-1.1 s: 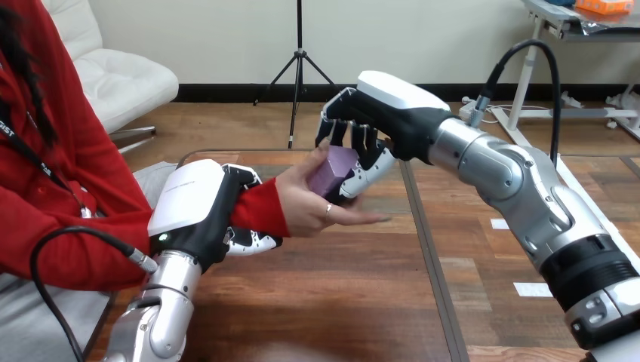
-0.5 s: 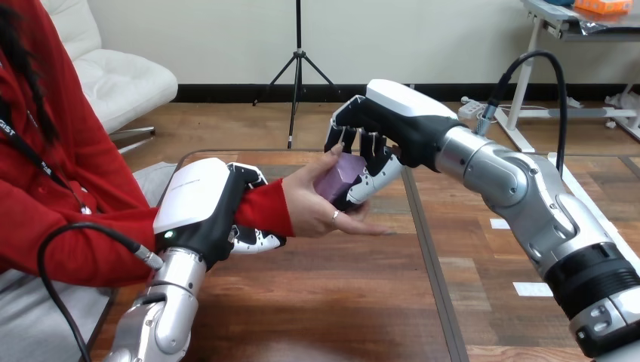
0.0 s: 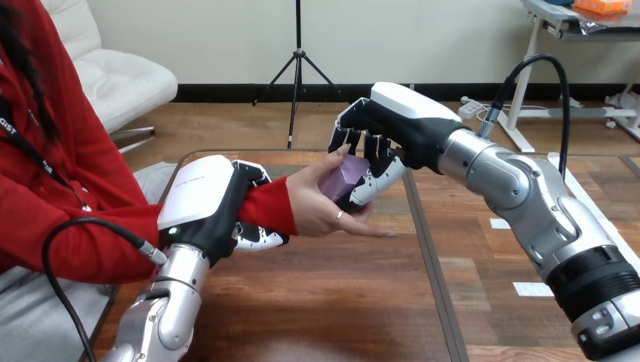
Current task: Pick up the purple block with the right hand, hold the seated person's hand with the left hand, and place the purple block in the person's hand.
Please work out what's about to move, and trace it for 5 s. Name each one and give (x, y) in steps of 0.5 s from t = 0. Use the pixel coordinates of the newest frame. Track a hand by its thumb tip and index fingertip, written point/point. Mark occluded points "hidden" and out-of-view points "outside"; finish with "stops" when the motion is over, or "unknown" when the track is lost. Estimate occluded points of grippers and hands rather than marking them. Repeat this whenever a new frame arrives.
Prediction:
purple block: (344, 181) (344, 181) (345, 180) (348, 172) (351, 168) (355, 157) (353, 180) (335, 241) (246, 246) (190, 191) (134, 135)
left robot hand: (287, 239)/(272, 191) (290, 241)/(275, 189) (296, 242)/(281, 184) (319, 236)/(294, 167) (359, 203)/(326, 139) (366, 164)/(333, 122) (359, 176)/(333, 141) (348, 211)/(325, 176) (331, 242)/(316, 212) (293, 251)/(294, 223) (255, 260)/(271, 234)
right robot hand: (340, 206)/(330, 154) (339, 205)/(329, 154) (340, 204)/(330, 153) (341, 197)/(339, 146) (347, 186)/(339, 144) (340, 163)/(341, 134) (361, 135)/(350, 125) (381, 143)/(376, 128) (429, 162)/(402, 144) (449, 197)/(413, 173) (470, 233)/(425, 201)
person's right hand: (348, 146)/(397, 235) (345, 150)/(396, 237) (343, 152)/(396, 235) (340, 142)/(397, 216) (338, 135)/(383, 182) (339, 127)/(396, 188) (337, 150)/(395, 209) (312, 226)/(367, 263) (235, 230)/(266, 258) (190, 172)/(218, 201) (146, 115)/(171, 143)

